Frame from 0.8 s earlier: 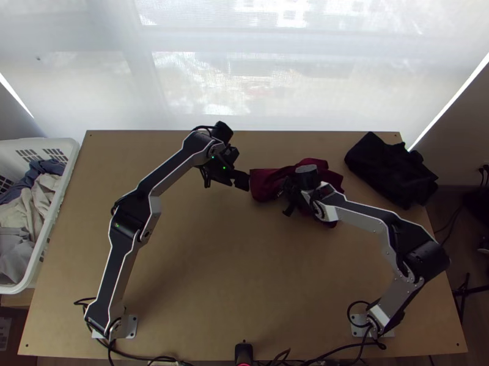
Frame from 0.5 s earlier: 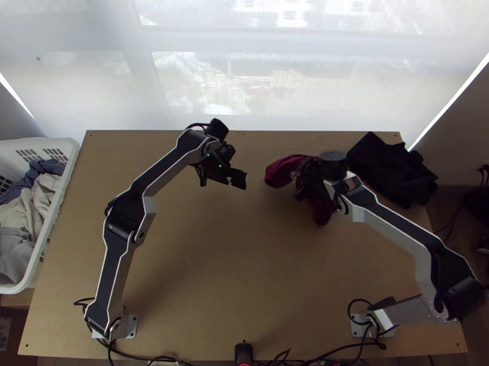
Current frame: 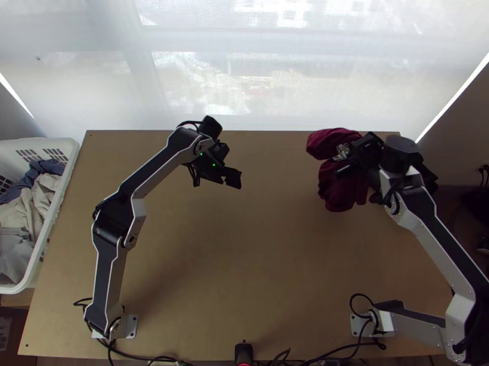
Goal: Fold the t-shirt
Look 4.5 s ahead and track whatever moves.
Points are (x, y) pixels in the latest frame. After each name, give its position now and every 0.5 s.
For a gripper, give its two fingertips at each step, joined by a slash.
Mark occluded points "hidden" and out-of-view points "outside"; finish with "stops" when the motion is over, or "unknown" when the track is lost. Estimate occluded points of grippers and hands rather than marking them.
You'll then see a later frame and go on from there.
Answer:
maroon t-shirt: (342, 169) (371, 166) (400, 163) (402, 165) (391, 169) stops
robot's left gripper: (222, 184)/(241, 190) (214, 188)/(234, 194) (206, 193)/(226, 198) (189, 195)/(209, 199) (188, 194)/(209, 197) (188, 197)/(208, 200) (184, 206)/(204, 210) (178, 196)/(200, 202) (129, 174)/(159, 184) (101, 210)/(131, 214)
robot's right gripper: (348, 140)/(351, 139) (436, 119)/(439, 118) (445, 128)/(449, 127) (391, 144)/(393, 144) (373, 168)/(381, 167) (388, 145)/(416, 142) (374, 165)/(398, 165) (386, 147)/(413, 146) (369, 142)/(403, 137) (353, 194)/(386, 191)

